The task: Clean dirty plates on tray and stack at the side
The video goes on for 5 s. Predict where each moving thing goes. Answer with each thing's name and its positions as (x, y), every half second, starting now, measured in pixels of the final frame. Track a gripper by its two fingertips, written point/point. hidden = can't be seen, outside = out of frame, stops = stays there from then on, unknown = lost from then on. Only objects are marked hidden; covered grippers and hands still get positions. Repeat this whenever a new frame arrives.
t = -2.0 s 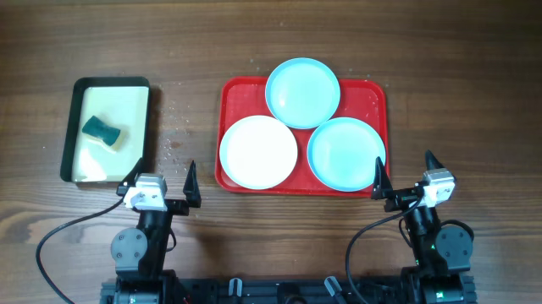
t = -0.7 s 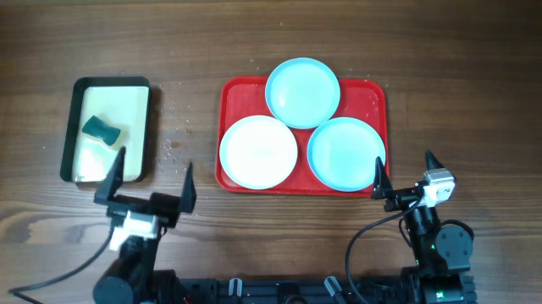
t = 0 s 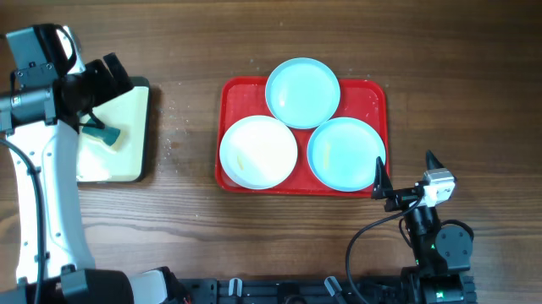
green and yellow sponge: (102, 133) (102, 133) (102, 133) (104, 133) (106, 133) (107, 128) (104, 124) (88, 100) hidden hidden hidden
robot's left gripper: (80, 92)/(124, 73) (50, 126)/(74, 88) (90, 146)/(107, 115) (97, 139)/(109, 119) (97, 149)/(117, 117) (111, 143)/(123, 123) (112, 132)/(112, 132) (78, 95)/(78, 95) (101, 81)/(101, 80) (77, 74)/(77, 74) (94, 107)/(94, 107)

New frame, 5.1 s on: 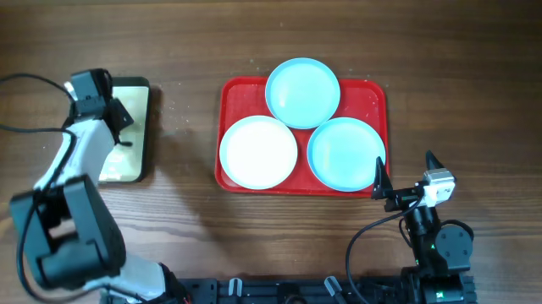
green and yellow sponge: hidden hidden (245, 93) (249, 156) (247, 154) (246, 154) (250, 153) (254, 152) (258, 151) (236, 148) (265, 145)
robot's left gripper: (104, 121)/(104, 121) (78, 77)/(78, 77) (245, 91)/(246, 91) (251, 149)/(252, 148) (246, 146)/(246, 146) (247, 144)/(247, 144) (248, 141)/(249, 141) (257, 150)/(257, 150) (245, 141)/(245, 141) (228, 140)/(228, 140) (268, 142)/(268, 142)
robot's right gripper: (379, 158)/(425, 151) (379, 158)/(425, 151) (379, 158)/(425, 151) (384, 148)/(436, 133) (314, 90)/(339, 82) (289, 136)/(298, 132) (290, 139)/(290, 139) (288, 135)/(288, 135) stops

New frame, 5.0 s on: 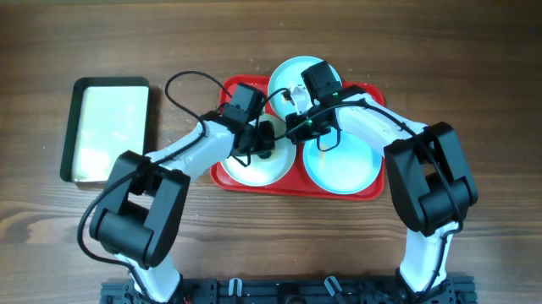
green and yellow sponge: (265, 145) (223, 142) hidden hidden (196, 111) (234, 117) (252, 118) hidden (244, 146) (228, 144) hidden
white plate: (257, 149) (255, 152) (262, 110) (258, 122) (251, 147) (260, 143) (256, 141) (252, 136) (255, 142) (253, 137) (250, 115)
robot's left gripper: (268, 142)/(268, 142) (218, 132)/(218, 132) (117, 97)/(117, 97) (128, 102)/(128, 102) (176, 104)/(176, 104) (235, 117)/(235, 117) (253, 118)/(253, 118) (217, 102)/(217, 102) (249, 147)/(249, 147) (215, 117)/(215, 117) (157, 90)/(158, 90)
robot's right gripper: (288, 135)/(288, 135) (285, 136)/(285, 136) (300, 84)/(300, 83) (291, 108)/(291, 108) (279, 134)/(279, 134) (291, 125)/(291, 125) (288, 129)/(289, 129) (286, 128)/(286, 128) (286, 128)/(286, 128) (286, 128)/(286, 127) (287, 86)/(287, 86)

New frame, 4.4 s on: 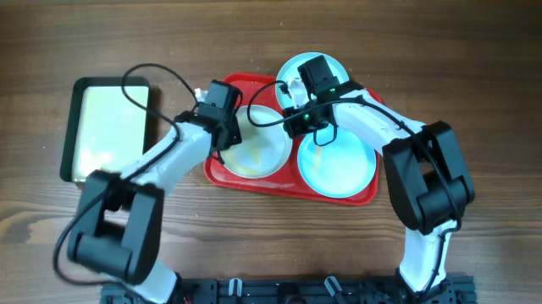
white plate: (254, 141) (251, 120) (248, 98) (252, 77) (234, 56) (364, 35) (436, 80) (429, 95) stops
pale teal plate: (313, 88) (313, 88) (313, 88) (313, 88) (313, 88) (313, 88) (313, 88) (313, 88) (313, 88) (295, 103) (277, 118)
robot's left gripper: (222, 134)/(222, 134) (167, 88)/(167, 88) (134, 101)/(134, 101) (134, 101)/(134, 101) (135, 102)/(135, 102) (136, 103)/(136, 103) (136, 103)/(136, 103) (136, 103)/(136, 103) (137, 103)/(137, 103) (137, 103)/(137, 103) (189, 100)/(189, 99)
robot's right gripper: (286, 127)/(286, 127) (289, 97)/(289, 97) (263, 61)/(263, 61) (255, 52)/(255, 52) (260, 42)/(260, 42) (415, 29)/(415, 29) (472, 96)/(472, 96) (409, 71)/(431, 83) (336, 77)/(355, 80) (340, 85)/(340, 85) (297, 108)/(297, 108)

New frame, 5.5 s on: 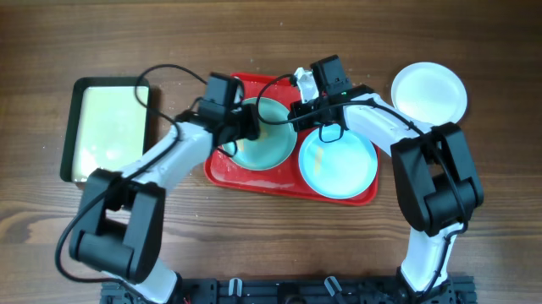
green and yellow sponge: (252, 127) (258, 132) (259, 133) (263, 137) (238, 137) (254, 135) (255, 134) (237, 136) (260, 135) hidden hidden
pale teal plate: (259, 133) (260, 133) (260, 133) (263, 133) (258, 133) (261, 134) (262, 134) (258, 134) (262, 136) (263, 135) (266, 101)
robot's left gripper: (256, 122)/(257, 122) (259, 126)/(259, 126) (259, 126)/(259, 126) (260, 129)/(261, 129) (229, 131)/(229, 131) (251, 124)/(256, 123) (254, 126)/(255, 126) (224, 126)/(224, 126) (256, 126)/(257, 126) (213, 83)/(213, 83) (132, 95)/(132, 95)
robot's right gripper: (290, 118)/(290, 118) (290, 121)/(295, 120) (288, 122)/(302, 121) (296, 122)/(296, 122) (293, 124)/(293, 123) (293, 124)/(294, 124) (294, 124)/(294, 124) (292, 126)/(292, 126) (294, 125)/(294, 125) (296, 124)/(296, 124) (272, 53)/(272, 53)

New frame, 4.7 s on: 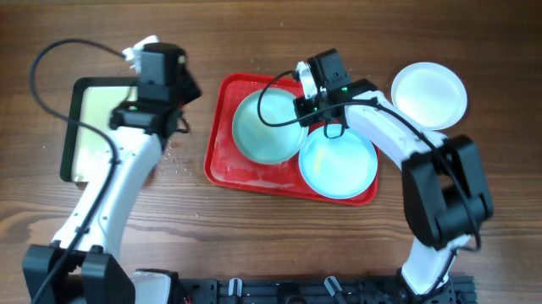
green and yellow sponge: hidden (146, 101) (146, 101) (146, 101) (146, 101) (146, 101) (146, 101) (146, 101) (146, 101) (147, 101) (189, 79)
pale teal plate: (270, 126) (263, 89) (306, 61) (392, 76) (432, 97) stops
light blue plate: (338, 161) (338, 161) (338, 161) (338, 161) (338, 161) (338, 161) (338, 161) (328, 160) (317, 159) (309, 158) (296, 133)
robot's left gripper: (178, 79)/(178, 79) (129, 95)/(129, 95) (129, 97)/(130, 97) (131, 98)/(131, 98) (131, 97)/(131, 97) (131, 98)/(131, 98) (132, 98)/(132, 98) (132, 98)/(132, 98) (134, 97)/(134, 97) (134, 97)/(134, 97) (174, 77)/(174, 77)
robot's right gripper: (301, 110)/(301, 110) (256, 55)/(256, 55) (274, 85)/(274, 84) (479, 80)/(479, 80) (424, 93)/(436, 99) (345, 129)/(361, 124) (356, 141)/(372, 136) (358, 155)/(371, 151) (340, 153)/(351, 151) (337, 146)/(346, 144) (330, 124)/(330, 124)

